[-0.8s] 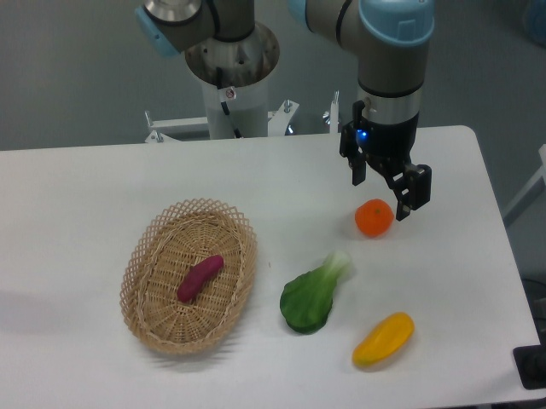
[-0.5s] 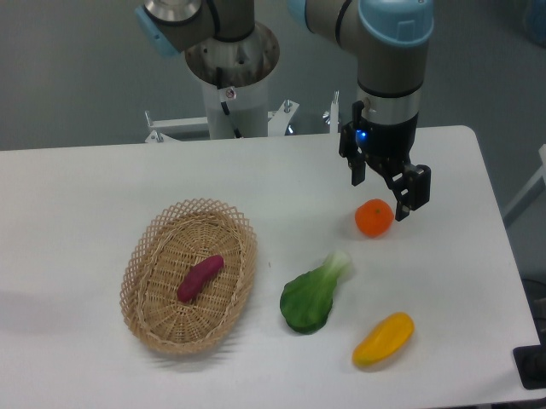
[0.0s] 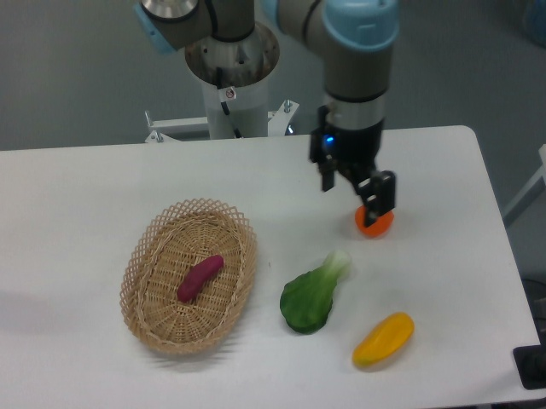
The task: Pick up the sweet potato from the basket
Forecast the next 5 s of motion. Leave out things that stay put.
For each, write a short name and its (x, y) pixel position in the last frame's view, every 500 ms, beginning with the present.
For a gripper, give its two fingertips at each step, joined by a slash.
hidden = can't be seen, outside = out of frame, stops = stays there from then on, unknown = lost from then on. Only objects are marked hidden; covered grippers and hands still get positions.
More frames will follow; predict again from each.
purple sweet potato: (200, 278) (200, 278) (200, 278) (200, 278) (200, 278) (200, 278) (200, 278) (199, 278) (231, 271) (304, 256) (365, 235)
gripper: (374, 218)/(335, 186) (270, 263)/(227, 238) (199, 283)/(156, 260) (200, 283)/(159, 262) (209, 286)/(169, 267) (209, 294)/(171, 273) (204, 294)/(174, 277) (195, 290)/(184, 284) (194, 297)/(184, 290) (284, 290)/(270, 284) (374, 238)/(361, 231)

